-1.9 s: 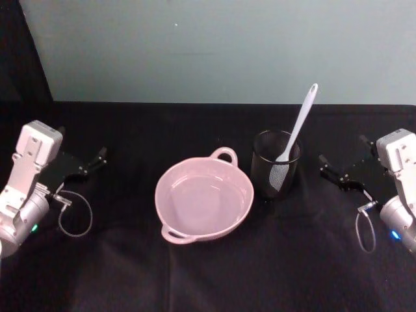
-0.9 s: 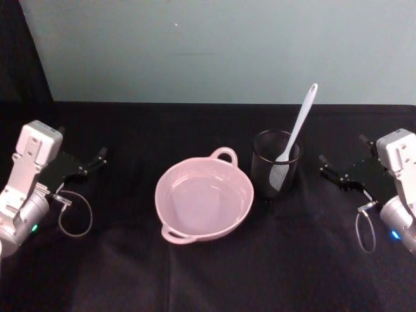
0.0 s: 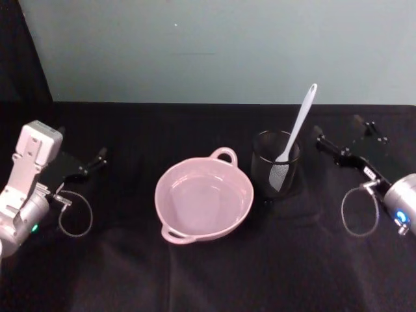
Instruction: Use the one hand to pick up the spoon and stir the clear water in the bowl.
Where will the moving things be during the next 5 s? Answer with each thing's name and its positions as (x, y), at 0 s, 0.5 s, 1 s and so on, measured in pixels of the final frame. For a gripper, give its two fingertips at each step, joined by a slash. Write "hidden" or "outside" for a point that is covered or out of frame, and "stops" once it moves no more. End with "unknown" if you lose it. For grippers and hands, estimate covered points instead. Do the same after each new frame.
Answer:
white spatula spoon: (292, 140) (292, 140) (292, 140) (292, 140) (292, 140) (292, 140) (292, 140) (290, 139) (291, 135) (295, 113) (287, 85)
robot's right gripper: (314, 131)/(352, 119) (303, 117)/(333, 117) (296, 110)/(326, 113) (291, 105)/(321, 107) (286, 103)/(315, 105) (286, 103)/(315, 105) (292, 103)/(309, 104) (300, 104)/(305, 104) (302, 102)/(306, 102) (301, 79)/(306, 78) (298, 43)/(303, 41)

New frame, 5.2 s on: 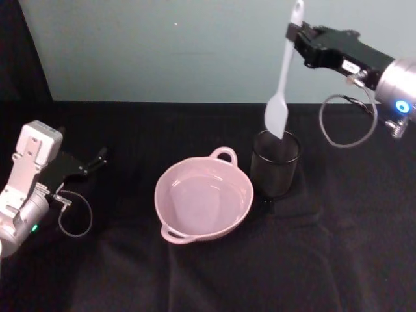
white spatula spoon: (284, 74) (249, 95) (214, 115) (197, 131) (192, 143) (192, 153) (213, 150) (205, 167) (194, 160) (188, 153) (201, 150)
robot's right gripper: (289, 31)/(294, 29) (227, 44)/(231, 41) (199, 82)/(203, 79) (192, 112)/(196, 108) (181, 132)/(184, 128) (187, 124)/(190, 121) (207, 124)/(211, 120) (201, 141)/(205, 137) (179, 143)/(182, 139) (184, 125)/(188, 121) (198, 122)/(202, 118)

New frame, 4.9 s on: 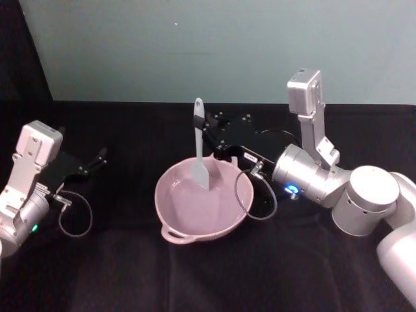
white spatula spoon: (200, 147) (206, 164) (207, 157) (208, 149) (208, 148) (208, 168) (188, 175) (197, 159) (209, 160) (213, 169) (197, 173)
robot's right gripper: (195, 121)/(199, 117) (202, 139)/(206, 135) (185, 147)/(188, 144) (185, 130)/(188, 126) (211, 118)/(215, 115) (209, 145)/(212, 141) (182, 150)/(185, 146) (189, 131)/(192, 128) (208, 128)/(211, 125) (208, 145)/(211, 141) (186, 151)/(189, 147)

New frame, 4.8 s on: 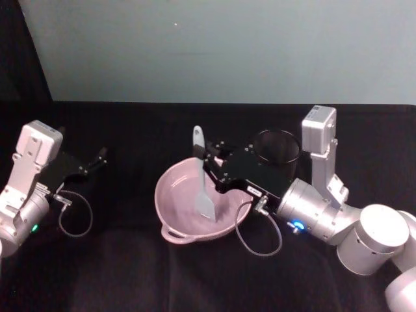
white spatula spoon: (202, 176) (190, 169) (209, 152) (215, 157) (199, 169) (188, 160) (203, 141) (215, 151) (198, 166) (188, 157) (199, 147)
robot's right gripper: (195, 150)/(199, 146) (180, 142)/(183, 138) (199, 117)/(203, 114) (213, 126)/(217, 123) (192, 145)/(195, 141) (176, 134)/(180, 131) (197, 112)/(202, 109) (214, 118)/(218, 115) (192, 139)/(196, 136) (172, 129)/(176, 126) (194, 114)/(198, 110)

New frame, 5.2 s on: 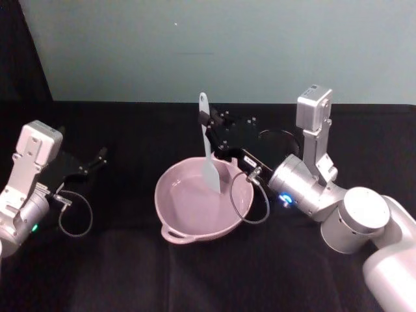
white spatula spoon: (208, 146) (206, 142) (228, 108) (259, 88) (291, 82) (288, 87) (288, 101) (289, 120) (290, 133) stops
robot's right gripper: (201, 116)/(205, 113) (201, 110)/(205, 107) (225, 73)/(230, 69) (259, 49)/(264, 46) (298, 44)/(303, 43) (299, 50)/(304, 49) (291, 62)/(296, 61) (296, 89)/(300, 89) (302, 98)/(306, 98) (302, 101)/(307, 101) (294, 98)/(312, 99)

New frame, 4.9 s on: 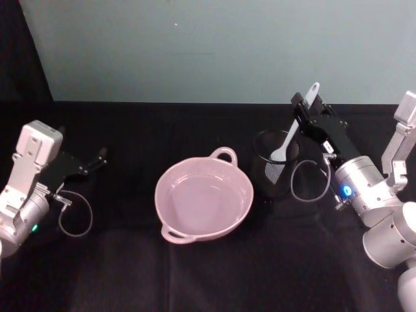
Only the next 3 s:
robot's right gripper: (295, 98)/(311, 99) (288, 98)/(318, 99) (294, 103)/(327, 104) (305, 127)/(340, 122) (341, 142)/(380, 134) (358, 132)/(397, 125) (358, 132)/(397, 125)

